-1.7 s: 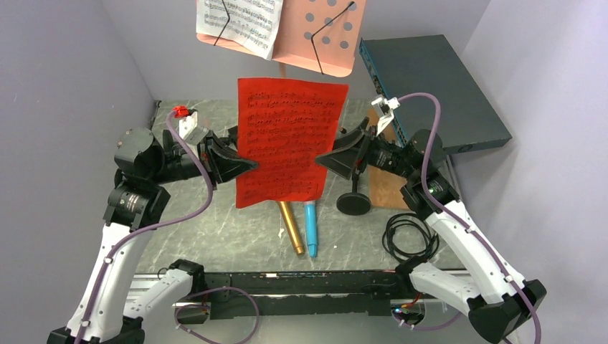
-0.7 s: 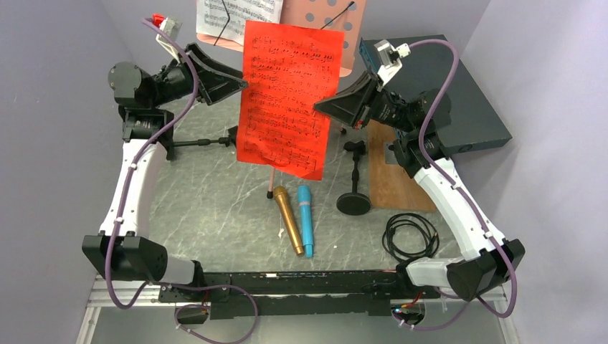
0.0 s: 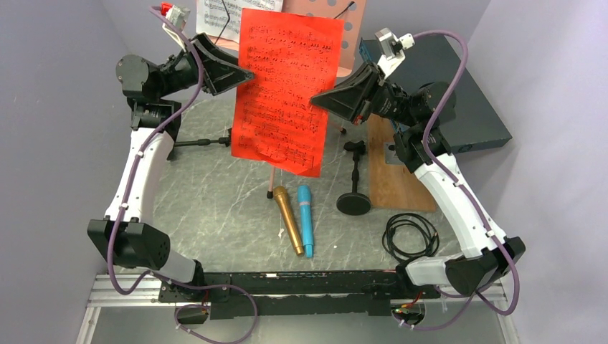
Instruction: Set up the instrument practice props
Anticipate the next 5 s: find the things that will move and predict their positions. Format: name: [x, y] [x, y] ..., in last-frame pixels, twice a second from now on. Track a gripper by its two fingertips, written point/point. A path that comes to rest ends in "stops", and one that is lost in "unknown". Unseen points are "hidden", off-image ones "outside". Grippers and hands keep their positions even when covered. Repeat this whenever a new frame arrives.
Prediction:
red sheet music: [285, 90] [277, 50] [268, 29] [262, 21] [261, 19] [263, 16] [270, 17] [284, 24] [293, 28] [295, 29] [299, 31]
white sheet music: [239, 19] [239, 19] hidden [239, 19] [239, 19] [239, 19] [238, 20] [241, 23] [248, 25] stops
robot's left gripper: [253, 66]/[253, 73] [244, 35]/[244, 35] [229, 9]/[229, 9] outside outside outside outside outside outside outside outside
robot's right gripper: [311, 97]/[311, 97] [321, 64]/[329, 64] [331, 34]/[339, 39] [328, 23]/[335, 29] [328, 20]/[330, 22] [327, 21]/[327, 21] [322, 22]/[322, 22] [325, 30]/[325, 30] [330, 32]/[330, 32] [329, 34]/[329, 34] [327, 39]/[327, 39]

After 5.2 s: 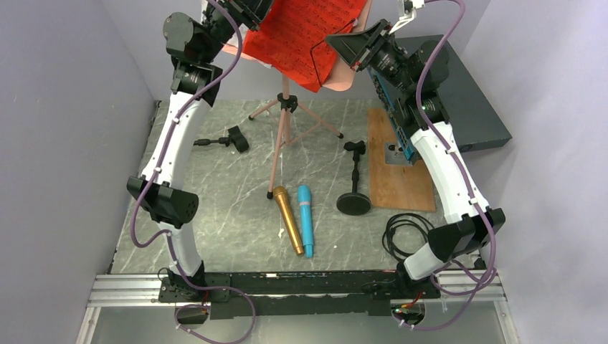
red sheet music: [304, 32] [301, 29] [312, 24] [326, 27] [330, 29] stops
white sheet music: [251, 26] [250, 26] [247, 26] [243, 27] [239, 26] stops
robot's left gripper: outside outside outside outside outside outside [210, 40]/[232, 38] [226, 167]/[246, 159] [217, 198]/[233, 178] [198, 165]/[197, 142] [195, 142]/[194, 137]
robot's right gripper: [326, 37]/[326, 37] [324, 32]/[324, 32] [323, 29]/[323, 29] [322, 31]/[327, 30] [341, 53]/[356, 48] [355, 75]/[377, 68] [361, 102]/[385, 94] [311, 190]/[329, 178] [307, 200]/[326, 190] [310, 197]/[329, 186] [316, 196]/[336, 184]

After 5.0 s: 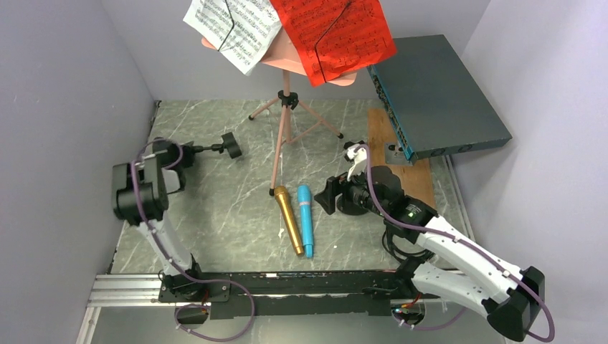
black microphone stand: [196, 149] [215, 177] [234, 187] [233, 191] [229, 197] [231, 198] [233, 199] [248, 193] [259, 195] stops
robot's left gripper: [192, 146]/[191, 141] [221, 173]/[219, 167] [248, 185]/[246, 179] [249, 186]/[247, 179] [250, 193]/[249, 187] [250, 194]/[249, 188] [250, 199]/[248, 186] [212, 206]/[216, 177] [176, 194]/[196, 172] [172, 177]/[195, 161] [188, 160]/[208, 147]
robot's right gripper: [315, 196]/[336, 184] [292, 205]/[306, 184] [249, 201]/[259, 173] [225, 198]/[233, 175] [225, 209]/[225, 183] [223, 212]/[221, 198] [222, 199]/[222, 197] [237, 191]/[238, 186] [251, 206]/[259, 184] [297, 218]/[318, 211] [304, 211]/[316, 210]

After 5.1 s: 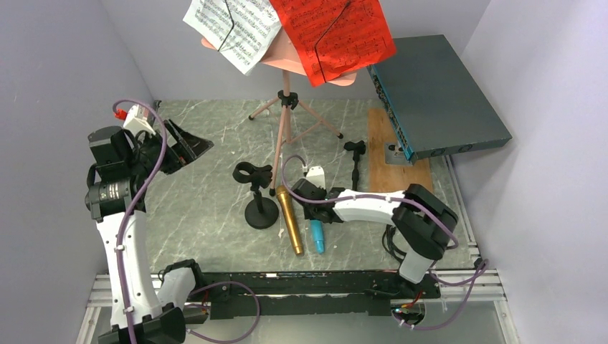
blue microphone: [315, 219] [303, 164] [256, 134] [250, 133] [247, 141] [246, 152] [252, 155] [268, 162] stops
robot's left gripper: [192, 153]/[211, 142] [218, 137]/[229, 137] [194, 159]/[216, 150] [188, 169]/[213, 160] [186, 169]/[212, 160] [193, 164]/[217, 157] [211, 150]/[231, 157] [233, 146]/[247, 161] [274, 147]/[288, 170] [278, 147]/[288, 167] [278, 153]/[283, 164]
robot's right gripper: [311, 209]/[317, 208] [301, 156]/[308, 149] [245, 139]/[251, 129] [238, 132]/[244, 121] [237, 147]/[243, 136] [235, 157]/[242, 147] [240, 169]/[255, 150] [268, 190]/[287, 163] [285, 211]/[297, 186] [267, 199]/[277, 173] [254, 193]/[261, 167]

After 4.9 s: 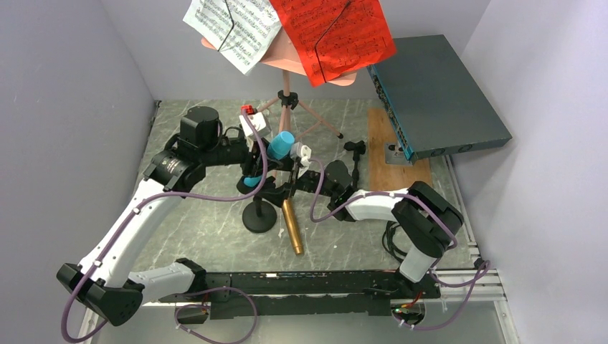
black microphone stand: [257, 201] [257, 202] [258, 205] [260, 209] [260, 212] [260, 212] [261, 211] [261, 210] [257, 205] [237, 183] [200, 171]
blue microphone: [269, 159] [267, 162] [264, 169] [259, 177] [256, 181] [257, 181] [257, 178] [258, 173] [248, 164] [228, 140] [179, 119]
robot's left gripper: [278, 153]/[283, 164] [277, 157]/[281, 169] [274, 166]/[277, 178] [260, 177]/[265, 188] [261, 173]/[273, 199] [260, 178]/[273, 199] [249, 183]/[266, 206] [252, 194]/[263, 208] [244, 188]/[254, 198] [224, 168]/[237, 178] [187, 135]/[205, 139]
robot's right gripper: [254, 193]/[261, 166] [255, 199]/[258, 177] [258, 194]/[259, 186] [257, 203]/[258, 186] [268, 214]/[274, 189] [257, 220]/[264, 199] [251, 217]/[257, 197] [252, 213]/[256, 201] [245, 210]/[247, 204] [236, 202]/[241, 192] [255, 197]/[272, 173]

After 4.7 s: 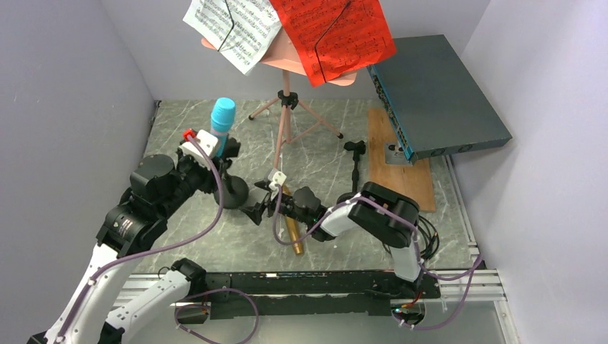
black microphone stand: [228, 173] [184, 169] [164, 155] [172, 141] [177, 141] stops
blue microphone: [220, 129] [157, 113] [125, 97] [138, 88] [150, 90] stops
black microphone stand: [354, 182] [354, 182] [354, 182] [354, 182] [354, 182] [354, 182] [348, 182] [334, 182] [319, 183] [288, 180] [260, 184]
robot's left gripper: [212, 153]/[227, 162] [168, 133]/[186, 132] [136, 127]/[150, 119] [148, 119]/[162, 113] [142, 139]/[170, 122] [185, 179]/[211, 168] [212, 181]/[235, 175] [219, 177]/[241, 173] [249, 163]/[256, 166] [236, 157]/[247, 167] [242, 162]/[251, 167]
robot's right gripper: [239, 208]/[253, 185] [273, 200]/[292, 177] [298, 201]/[319, 182] [308, 196]/[331, 180] [313, 186]/[338, 171] [330, 163]/[359, 159] [346, 187]/[361, 185] [331, 176]/[335, 175] [314, 194]/[316, 190] [280, 185]/[282, 181] [250, 191]/[252, 187]

